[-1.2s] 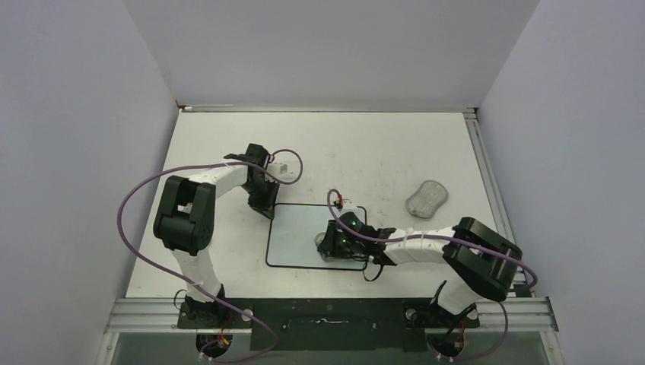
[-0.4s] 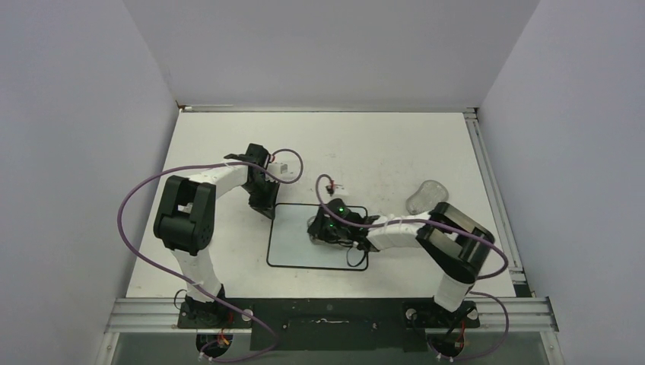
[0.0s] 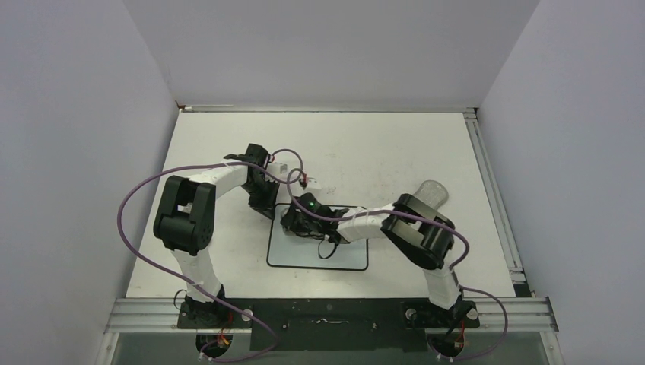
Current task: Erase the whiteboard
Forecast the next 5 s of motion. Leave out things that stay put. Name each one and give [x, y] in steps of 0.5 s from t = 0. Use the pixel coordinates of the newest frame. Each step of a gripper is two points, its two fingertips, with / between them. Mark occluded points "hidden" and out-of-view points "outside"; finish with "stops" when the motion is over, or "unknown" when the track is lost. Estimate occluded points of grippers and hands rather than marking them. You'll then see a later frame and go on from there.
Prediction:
grey sponge eraser: [296, 222] [341, 237] [370, 247] [340, 231] [368, 232] [312, 221] [368, 227] [320, 211] [324, 221] [313, 224] [316, 233]
robot's right gripper: [283, 222]/[285, 222] [323, 225]/[325, 226] [360, 243]/[362, 244] [315, 222]/[317, 222] [357, 221]/[359, 221] [294, 215]/[296, 215] [352, 216]/[354, 217] [274, 205]/[275, 205] [335, 222]/[337, 222] [273, 219]/[274, 219] [323, 236]/[325, 236]

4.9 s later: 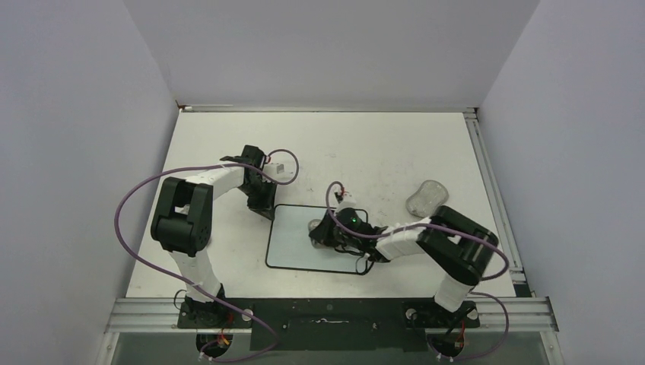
grey sponge eraser: [324, 234] [296, 230] [326, 251] [318, 250] [307, 247] [354, 236] [387, 220] stops
robot's left gripper: [273, 218]/[274, 218] [273, 218]/[274, 218] [273, 217]/[273, 217] [273, 217]/[273, 217] [272, 216]/[273, 216] [272, 204]/[274, 204] [258, 198]/[281, 201] [236, 184]/[261, 187] [226, 194]/[253, 197] [219, 183]/[247, 185] [219, 187]/[247, 188]
robot's right gripper: [311, 234]/[313, 234] [283, 231]/[285, 231] [320, 253]/[322, 253] [292, 251]/[294, 251] [304, 246]/[306, 246] [345, 226]/[348, 226] [370, 205]/[378, 207] [397, 175]/[425, 185] [438, 203]/[465, 216] [433, 192]/[460, 203] [425, 181]/[453, 187]

